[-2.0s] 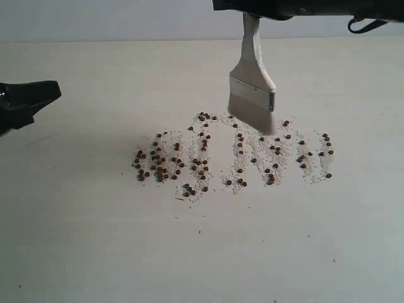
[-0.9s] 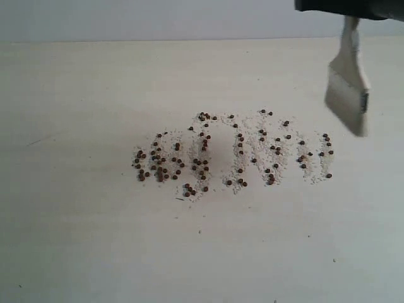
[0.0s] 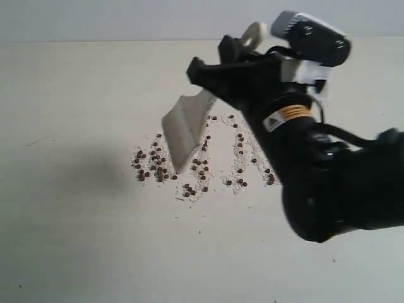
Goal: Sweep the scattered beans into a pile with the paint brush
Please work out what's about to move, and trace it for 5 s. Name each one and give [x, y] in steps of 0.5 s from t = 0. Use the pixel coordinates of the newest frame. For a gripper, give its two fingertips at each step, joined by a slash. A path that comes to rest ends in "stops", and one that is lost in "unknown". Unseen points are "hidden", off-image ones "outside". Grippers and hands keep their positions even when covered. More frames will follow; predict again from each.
wooden paint brush: [202, 110] [112, 126] [145, 134] [188, 134] [142, 123] [183, 140] [200, 144] [179, 112] [175, 87] hidden [225, 66]
brown beans and white grains: [232, 155] [232, 155] [234, 155] [243, 155] [244, 155] [250, 155] [254, 155] [254, 155] [256, 155] [260, 155] [261, 155]
right gripper: [225, 38]/[237, 42] [130, 54]/[140, 56] [151, 77]/[162, 77] [187, 80]/[197, 78] [151, 52]/[163, 53] [187, 79]/[198, 78] [203, 87]/[213, 86] [191, 52]/[202, 52] [205, 32]/[214, 34] [214, 41]/[223, 41] outside

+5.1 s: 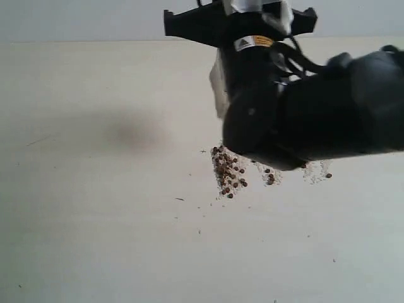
wooden paint brush: [225, 66] [386, 112] [343, 138] [285, 118] [304, 109] [351, 132] [319, 144] [301, 145] [292, 139] [321, 111] [342, 86]
brown beans and white grains: [261, 155] [261, 155] [261, 155] [247, 155] [247, 155] [247, 155] [245, 155] [244, 154] stops
right gripper: outside [389, 39]/[400, 39] [345, 77]/[355, 76] [296, 54]/[307, 56] [314, 39]/[325, 41] [364, 55]/[376, 57] [333, 72]/[345, 75] [317, 75]/[329, 78] [312, 68]/[324, 71] [336, 39]/[347, 41] [350, 14]/[361, 15]

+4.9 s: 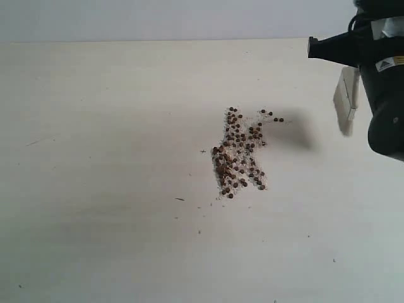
wooden paint brush: [352, 85] [303, 92] [270, 94] [261, 92] [306, 112] [284, 126] [284, 112] [258, 110] [223, 148] [234, 142] [233, 130]
right gripper: [361, 11]/[372, 11] [306, 26]/[317, 27] [280, 31]/[290, 34] [274, 29]/[284, 32] [326, 40]/[338, 44] [303, 58]/[314, 62] [307, 41]/[318, 45] [289, 35]/[301, 40] [247, 79]/[259, 83] [260, 75]/[271, 79] [255, 62]/[266, 65]

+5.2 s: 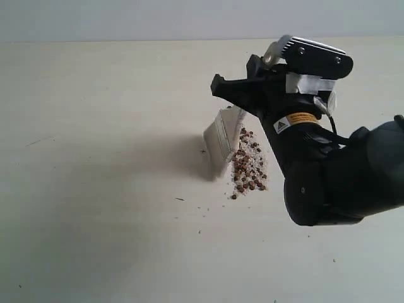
wooden paint brush: [232, 125] [233, 121] [235, 117] [236, 109] [238, 83] [239, 58] [237, 52] [234, 65] [237, 77] [239, 85] [240, 90]
right gripper: [253, 57]/[264, 59] [249, 54]/[259, 56] [245, 51]/[255, 52] [241, 49]/[251, 49] outside outside [217, 6]/[218, 1] [216, 14]/[217, 8] [216, 29]/[217, 22] [218, 37]/[218, 30] [218, 39]/[218, 32]

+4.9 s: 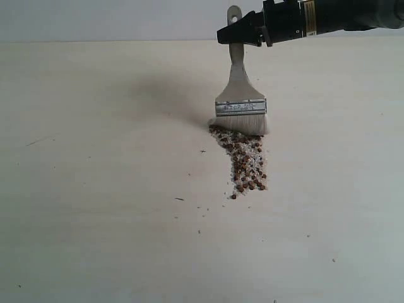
wooden paint brush: [240, 90] [240, 89] [243, 78] [253, 111] [265, 162] [261, 153] [254, 138] [251, 125] [253, 123] [235, 149] [230, 134]
brown beans and white grains: [242, 158] [242, 159] [242, 159] [242, 159] [242, 159] [242, 157] [242, 152] [241, 148] stops
right gripper: [218, 39]/[218, 32] [217, 39]/[217, 32] [219, 24]/[219, 16] [227, 53]/[227, 45] [236, 106]/[237, 95] [235, 104]/[236, 92] [229, 89]/[231, 77] [228, 75]/[230, 64] [224, 71]/[226, 60] [197, 101]/[196, 89] [205, 85]/[207, 75]

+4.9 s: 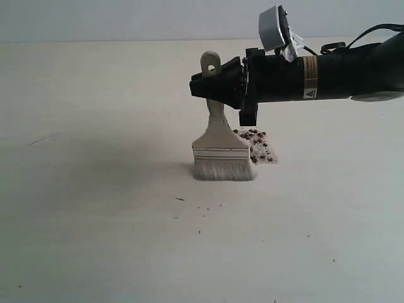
wooden paint brush: [220, 136] [267, 124] [314, 112] [332, 108] [313, 115] [314, 112] [315, 108] [314, 106] [307, 112] [301, 118] [301, 117]
right gripper: [191, 90]/[192, 78] [264, 66]/[270, 60] [338, 42]/[347, 42] [367, 34]/[378, 38] [335, 46]/[346, 50] [336, 42]/[348, 46] [338, 38]/[349, 41] [338, 35]/[349, 39] [331, 42]/[343, 46] [325, 49]/[336, 52] [326, 47]/[337, 51]

